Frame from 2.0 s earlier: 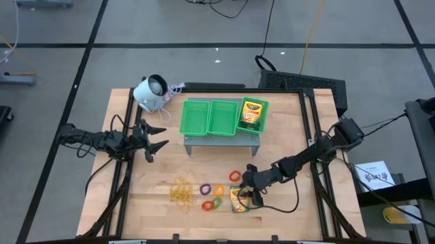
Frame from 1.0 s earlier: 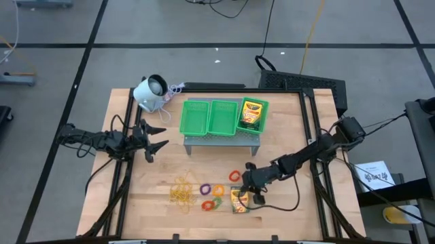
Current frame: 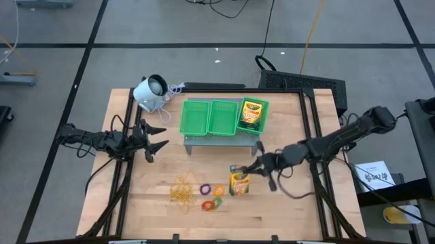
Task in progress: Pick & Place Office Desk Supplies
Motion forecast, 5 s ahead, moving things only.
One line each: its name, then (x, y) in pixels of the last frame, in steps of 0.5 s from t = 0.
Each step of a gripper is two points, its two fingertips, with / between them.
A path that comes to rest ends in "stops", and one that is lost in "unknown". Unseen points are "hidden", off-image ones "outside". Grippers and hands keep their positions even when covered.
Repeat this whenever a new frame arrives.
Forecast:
yellow crayon box: (239, 180) (244, 154) (249, 127) (254, 100) (254, 101) (254, 109) (252, 113) stops
robot's right gripper: (243, 171)/(243, 171) (253, 125)/(253, 125) (259, 95)/(259, 95) (257, 96)/(257, 96) (258, 97)/(258, 97) (260, 96)/(260, 96) (259, 99)/(259, 99) (249, 133)/(249, 133) (248, 164)/(248, 164) (257, 148)/(257, 148) (274, 122)/(274, 122)

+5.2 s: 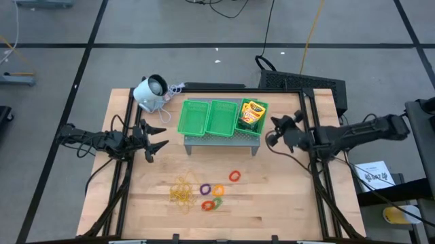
robot's left gripper: (166, 130)/(169, 142) (166, 130)/(169, 142) (166, 130)/(169, 142) (166, 130)/(169, 142) (166, 130)/(168, 141) (162, 120)/(167, 128) (171, 120)/(177, 128) (178, 123)/(185, 132) (180, 125)/(186, 134) (177, 122)/(185, 131) (172, 118)/(181, 127)
robot's right gripper: (271, 118)/(271, 118) (265, 111)/(265, 111) (263, 107)/(263, 107) (266, 109)/(266, 109) (267, 134)/(267, 134) (264, 142)/(264, 142) stops

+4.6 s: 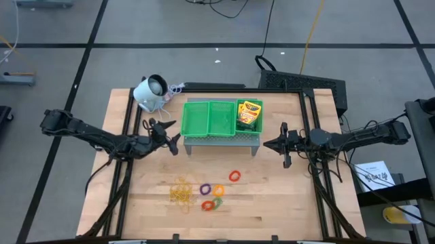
robot's left gripper: (177, 122)/(184, 131) (167, 113)/(177, 123) (168, 115)/(177, 124) (173, 122)/(181, 131) (176, 130)/(182, 141) (182, 165)/(185, 178) (189, 167)/(194, 178) (192, 172)/(195, 181) (194, 175)/(194, 176) (197, 174)/(199, 179) (199, 172)/(200, 179)

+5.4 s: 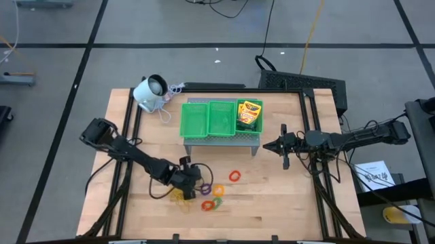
yellow rubber band: hidden (196, 172) (193, 158) (189, 135) (192, 113) (196, 115) (197, 120) (198, 124) stops
robot's left gripper: (200, 178)/(200, 178) (200, 169)/(200, 169) (194, 156)/(194, 157) (187, 122)/(187, 123) (192, 103)/(193, 103) (195, 103)/(195, 104) (188, 99)/(192, 103) (188, 106)/(195, 114) (187, 107)/(193, 114) (186, 110)/(192, 115) (191, 122)/(194, 131)

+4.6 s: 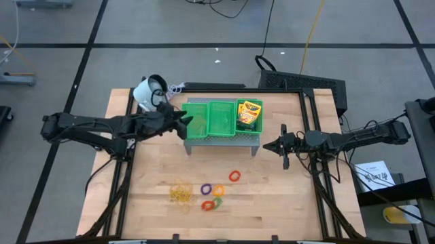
yellow rubber band: (179, 193) (179, 193) (179, 193) (179, 193) (179, 193) (179, 193) (180, 193) (180, 193) (181, 187) (182, 176) (183, 158)
robot's left gripper: (187, 112)/(193, 117) (190, 129)/(191, 138) (177, 162)/(177, 173) (180, 183)/(181, 193) (179, 194)/(180, 203) (178, 195)/(179, 204) (179, 194)/(180, 200) (182, 197)/(182, 197) (185, 189)/(185, 189) (184, 168)/(184, 168) (181, 149)/(181, 149)
robot's right gripper: (263, 146)/(263, 146) (263, 146)/(263, 146) (269, 150)/(269, 150) (271, 150)/(271, 150) stops

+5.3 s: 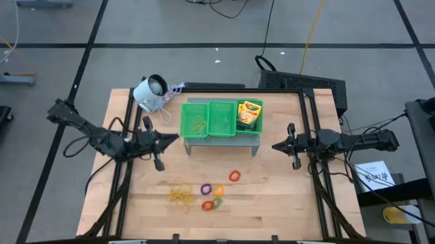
yellow rubber band: (183, 144) (187, 127) (194, 119) (197, 121) (196, 121) (194, 127) stops
robot's left gripper: (179, 134)/(179, 135) (182, 115)/(182, 116) (190, 110)/(190, 110) (194, 111)/(194, 112) (192, 108)/(193, 110) (192, 111)/(194, 113) (177, 126)/(180, 137) (175, 160)/(175, 174) (177, 177)/(179, 188) (177, 191)/(178, 201) (175, 195)/(176, 201)

